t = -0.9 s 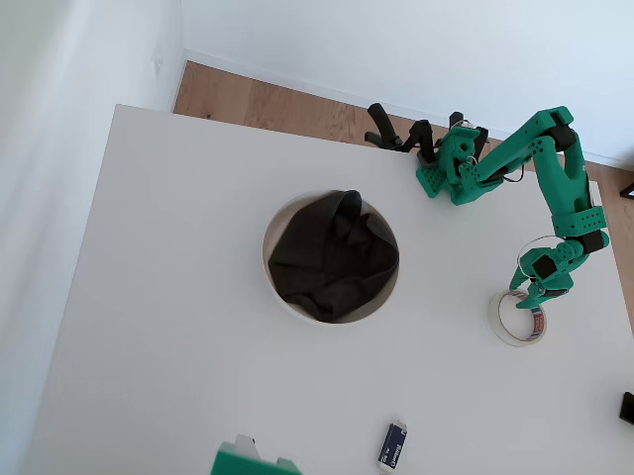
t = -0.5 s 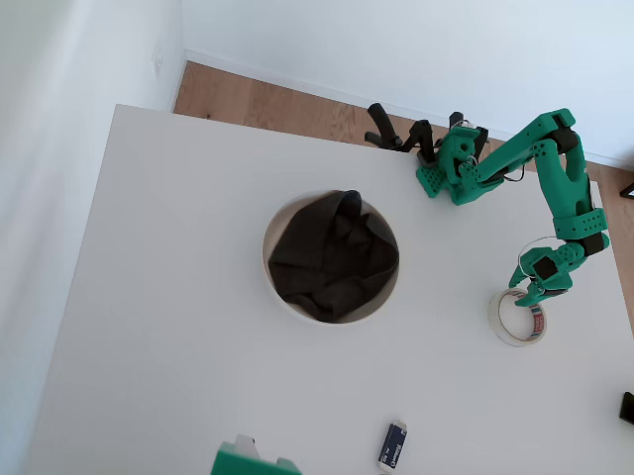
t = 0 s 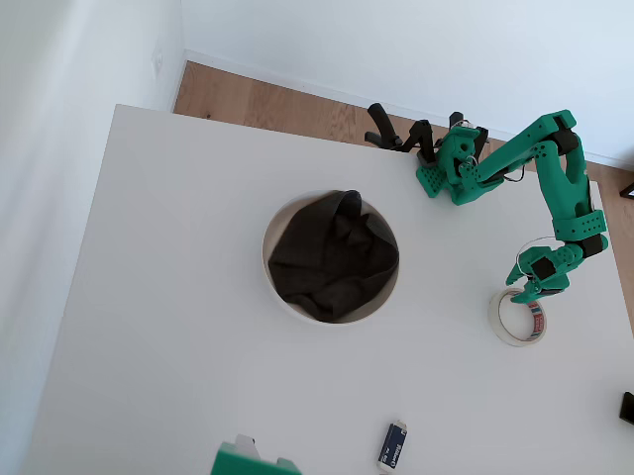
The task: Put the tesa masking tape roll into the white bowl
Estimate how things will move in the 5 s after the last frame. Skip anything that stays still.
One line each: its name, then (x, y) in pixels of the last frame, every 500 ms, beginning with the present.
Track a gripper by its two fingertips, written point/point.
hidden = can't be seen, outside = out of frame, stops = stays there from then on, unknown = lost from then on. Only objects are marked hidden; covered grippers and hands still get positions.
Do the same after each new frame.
white masking tape roll: (517, 318) (517, 316) (518, 308) (513, 305) (478, 298) (444, 291) (392, 280) (325, 274) (305, 274) stops
gripper: (506, 288)/(509, 300) (506, 284)/(508, 294) (507, 282)/(508, 285) (510, 281)/(511, 284) (547, 269)/(549, 272) (511, 271)/(512, 272) (398, 268)/(397, 269) (336, 266)/(334, 267) (326, 261)/(317, 265) (329, 262)/(329, 262) (333, 270)/(333, 270)

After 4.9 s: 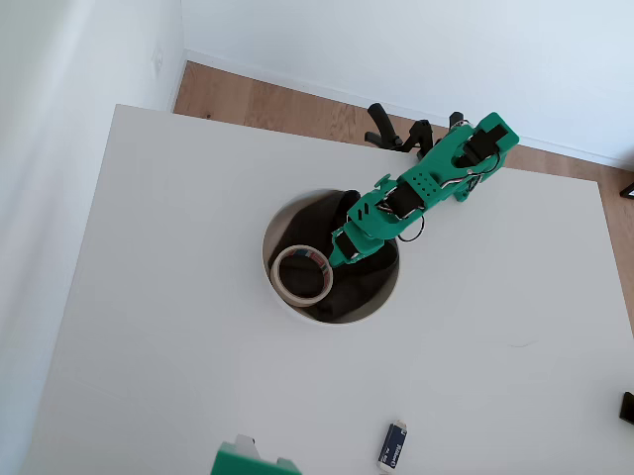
gripper: (331, 267)/(331, 267) (352, 277)/(352, 277) (463, 295)/(463, 295) (548, 253)/(548, 253) (507, 238)/(507, 238) (484, 242)/(484, 242) (471, 241)/(471, 241) stops

